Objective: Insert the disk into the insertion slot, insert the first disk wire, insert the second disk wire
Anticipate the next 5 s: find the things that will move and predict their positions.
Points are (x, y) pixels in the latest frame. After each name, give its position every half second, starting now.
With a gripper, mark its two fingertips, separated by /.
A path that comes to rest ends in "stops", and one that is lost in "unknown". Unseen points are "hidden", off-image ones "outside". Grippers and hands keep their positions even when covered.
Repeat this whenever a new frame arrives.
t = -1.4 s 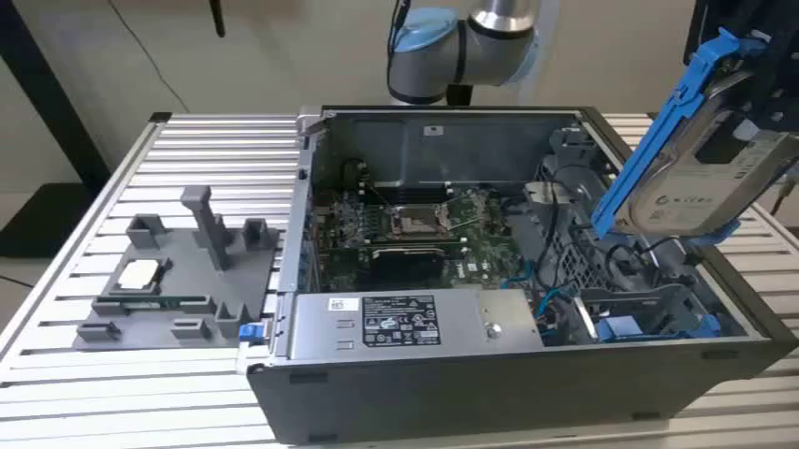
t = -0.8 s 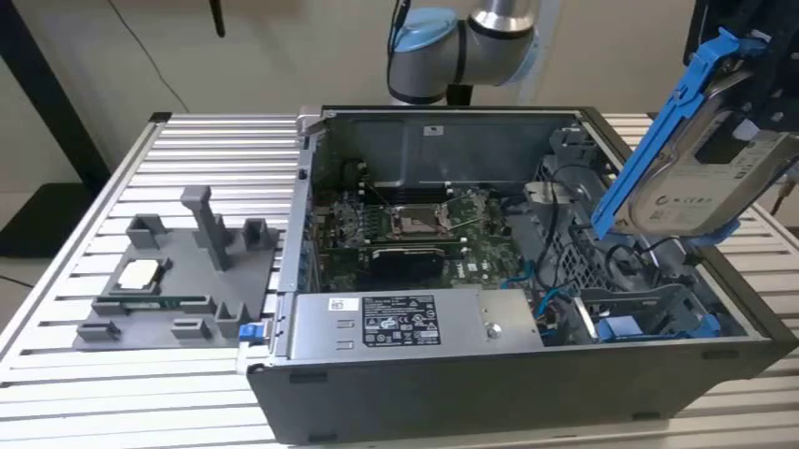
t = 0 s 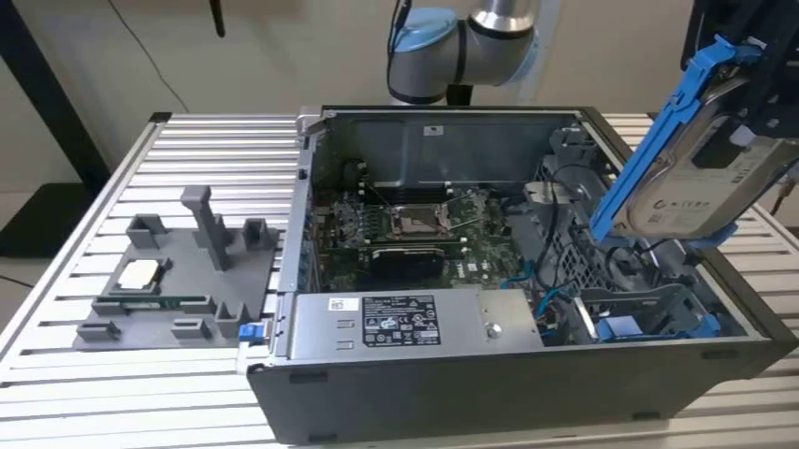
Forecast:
hard disk in blue caddy: (708, 156) (706, 160) (704, 165) (703, 169) (702, 174) (701, 178) (700, 181) (700, 183) (700, 183) (699, 187) (697, 194)
gripper: (686, 147)/(705, 166) (684, 153)/(703, 172) (682, 158)/(701, 177) (681, 161)/(700, 180) (680, 164)/(699, 183) (679, 168)/(698, 187) (678, 172)/(697, 191) (678, 173)/(697, 193) (678, 173)/(697, 193) (678, 174)/(696, 194) (676, 181)/(694, 200)

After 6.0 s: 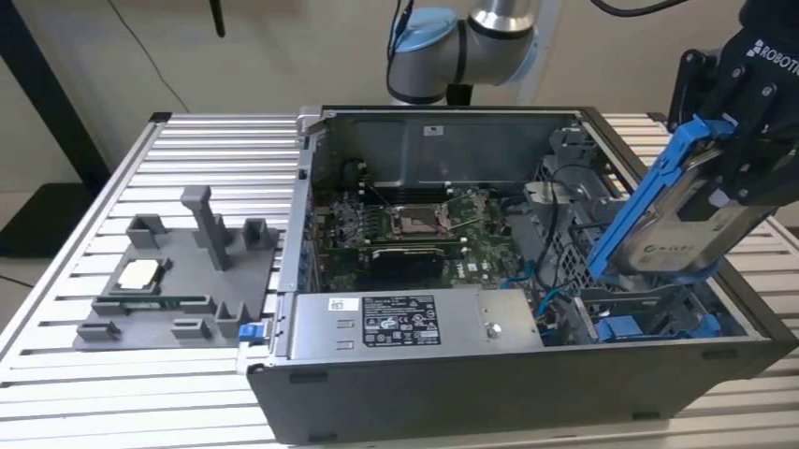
hard disk in blue caddy: (693, 207) (692, 208) (692, 209) (692, 211) (691, 212) (690, 213) (689, 215) (687, 221) (687, 227) (683, 234) (680, 239)
gripper: (672, 197)/(690, 217) (672, 198)/(689, 218) (672, 199)/(689, 218) (671, 201)/(688, 220) (669, 203)/(686, 222) (669, 203)/(686, 222) (668, 205)/(685, 224) (666, 209)/(682, 229) (668, 215)/(685, 234) (664, 223)/(680, 242) (663, 227)/(679, 247)

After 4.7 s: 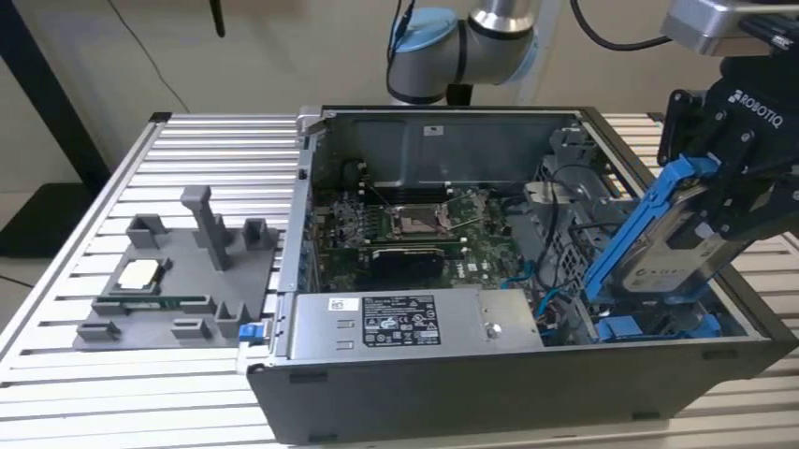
hard disk in blue caddy: (682, 237) (680, 241) (678, 246) (677, 249) (677, 250) (677, 252) (677, 253) (676, 255) (674, 260) (672, 265) (667, 272)
gripper: (663, 225)/(679, 245) (662, 229)/(678, 249) (660, 234)/(676, 254) (659, 238)/(674, 258) (658, 239)/(674, 259) (657, 240)/(672, 260) (656, 243)/(672, 263) (662, 245)/(678, 265) (663, 247)/(679, 267) (658, 254)/(673, 274) (653, 261)/(668, 281)

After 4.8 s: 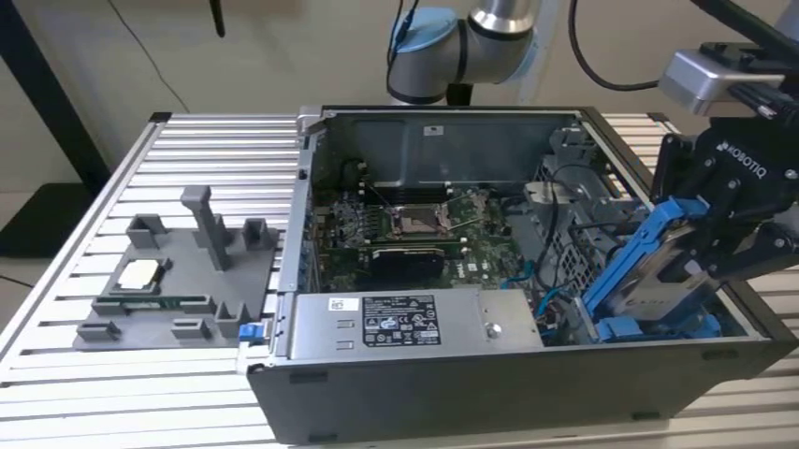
hard disk in blue caddy: (670, 268) (661, 279) (651, 289) (642, 299) (637, 306) (633, 313) (629, 320) stops
gripper: (655, 258)/(670, 278) (653, 260)/(668, 282) (653, 256)/(673, 283) (655, 253)/(675, 280) (654, 242)/(685, 282) (650, 238)/(680, 277) (649, 236)/(678, 274) (649, 236)/(678, 274) (651, 232)/(681, 270) (650, 228)/(680, 265) (648, 225)/(678, 262)

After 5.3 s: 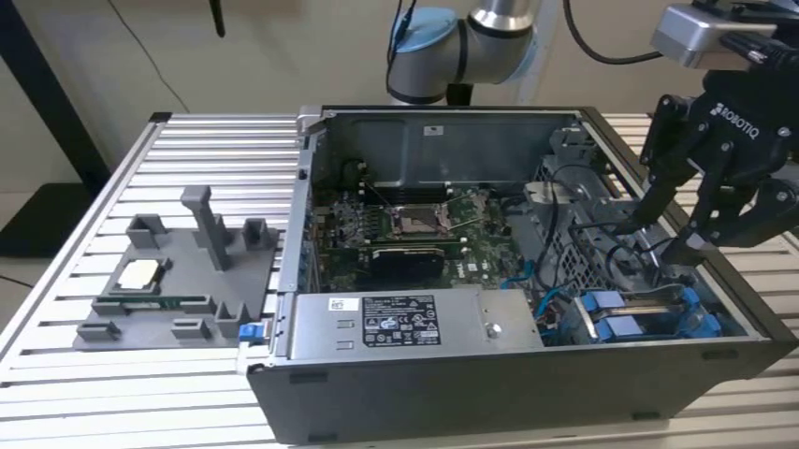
gripper: (643, 221)/(672, 258) (634, 217)/(661, 253) (633, 217)/(660, 252) (630, 215)/(657, 251) (627, 215)/(653, 250) (625, 214)/(650, 250) (625, 215)/(649, 250) (624, 215)/(649, 250) (622, 214)/(646, 250) (618, 210)/(640, 246) (618, 215)/(635, 244)

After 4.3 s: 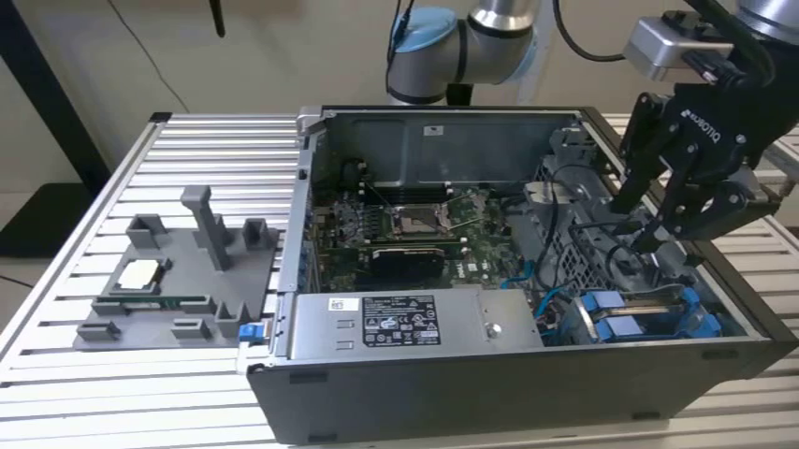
gripper: (619, 211)/(642, 247) (617, 211)/(638, 246) (620, 221)/(631, 240) (622, 227)/(627, 234) (622, 226)/(627, 234) (620, 222)/(624, 230) (619, 220)/(623, 228) (616, 214)/(621, 224) (610, 202)/(615, 214) (610, 203)/(613, 211) (611, 209)/(615, 217)

